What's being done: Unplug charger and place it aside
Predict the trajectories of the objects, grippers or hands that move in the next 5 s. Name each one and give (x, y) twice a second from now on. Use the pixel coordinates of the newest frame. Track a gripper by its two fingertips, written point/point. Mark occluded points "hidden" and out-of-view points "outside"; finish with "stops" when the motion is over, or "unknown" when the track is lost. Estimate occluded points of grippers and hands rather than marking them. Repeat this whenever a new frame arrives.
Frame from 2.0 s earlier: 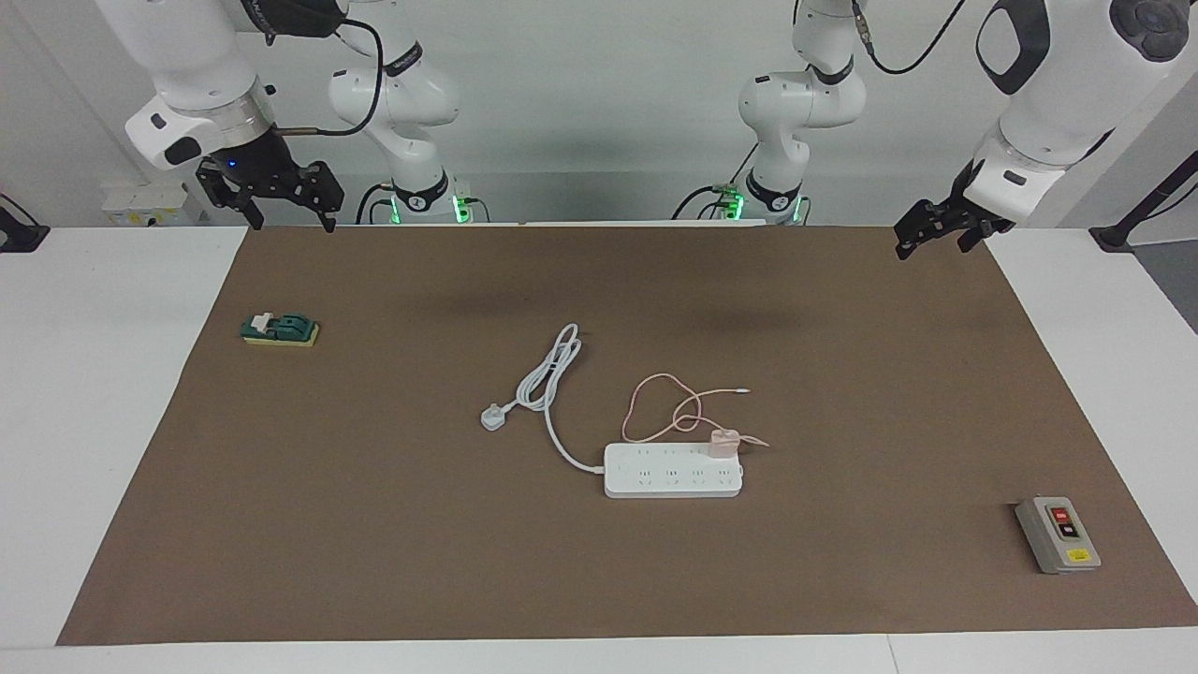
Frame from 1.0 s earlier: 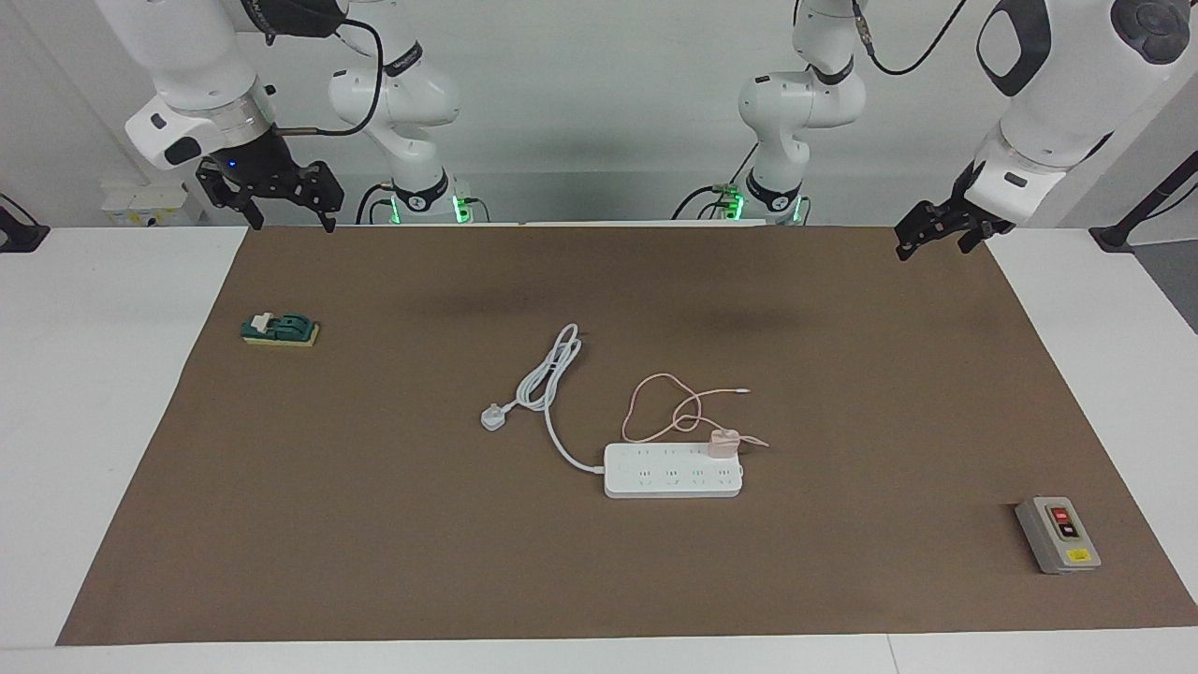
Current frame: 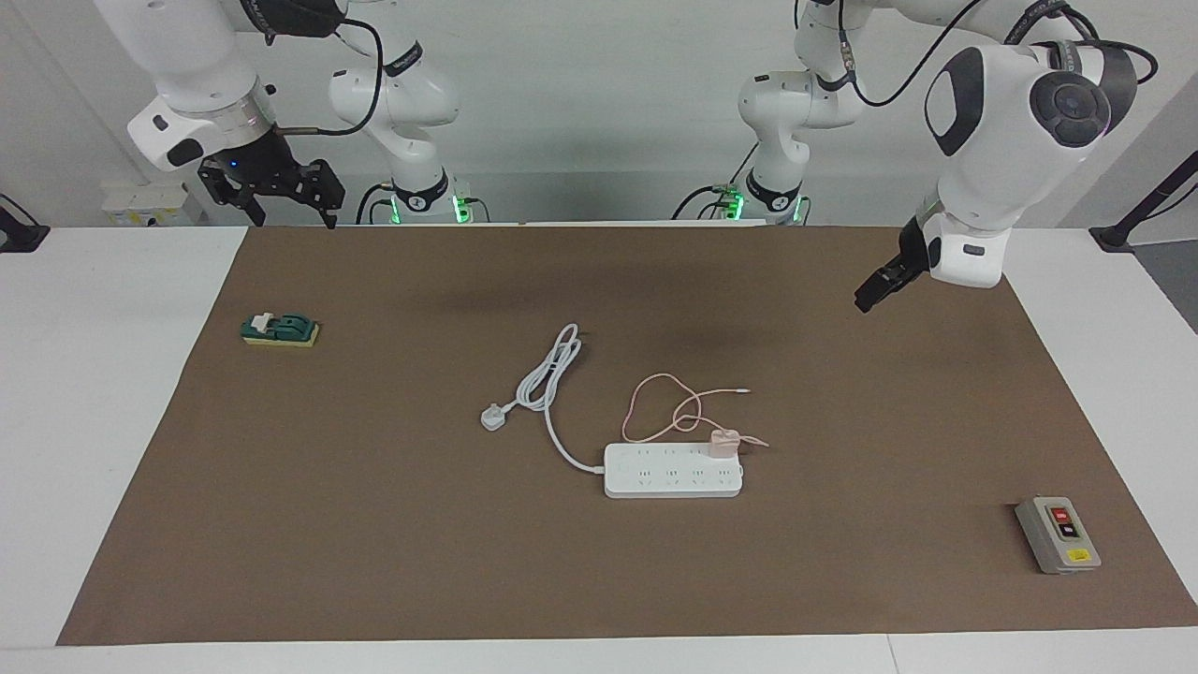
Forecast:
pink charger with cable: (724, 442) (724, 442) (724, 442) (724, 442) (724, 442) (724, 442) (724, 442) (724, 442) (724, 442) (725, 441) (783, 410)
robot's left gripper: (866, 306)/(908, 277) (872, 366)/(897, 321) (838, 446)/(836, 390) (796, 478)/(781, 423) (743, 458)/(735, 408) (732, 452)/(726, 405) (726, 453)/(721, 406) (730, 459)/(724, 415) (727, 452)/(725, 436) (728, 452)/(725, 436) (783, 431)/(779, 414)
robot's right gripper: (264, 221)/(330, 224) (275, 229)/(340, 231) (333, 275)/(391, 282) (458, 322)/(500, 347) (547, 358)/(575, 390) (603, 404)/(618, 446) (618, 428)/(630, 473) (622, 448)/(632, 495) stops

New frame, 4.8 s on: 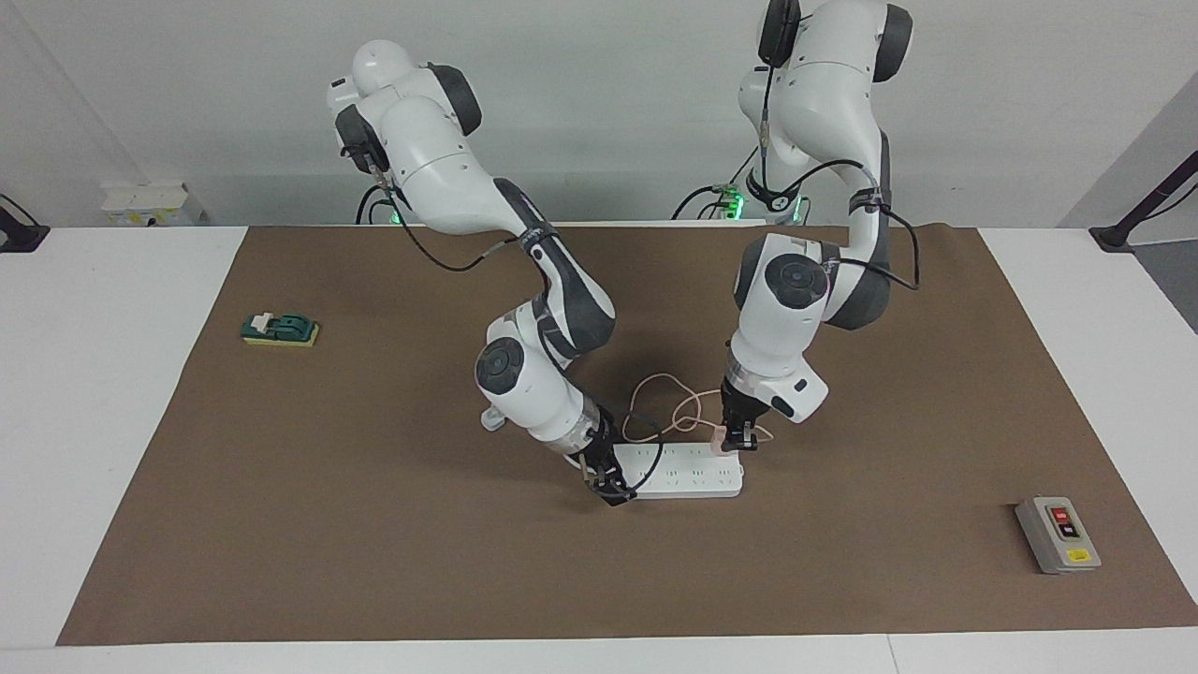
pink charger with cable: (726, 438) (845, 380) (961, 325) (961, 340) (944, 380) (940, 414) stops
robot's left gripper: (732, 449)/(730, 433) (844, 383)/(841, 366) (970, 330)/(971, 314) (981, 345)/(984, 332) (947, 362)/(954, 337) (919, 333)/(950, 304) (913, 273)/(958, 251) (911, 241)/(965, 228) (908, 242)/(967, 237) stops
robot's right gripper: (623, 449)/(632, 495) (623, 449)/(632, 495) (622, 447)/(631, 494) (587, 414)/(597, 466) (533, 365)/(548, 416) (448, 311)/(481, 349) (353, 283)/(414, 298) (264, 265)/(337, 264) (258, 238)/(328, 238) (245, 238)/(315, 239) (258, 237)/(326, 236)

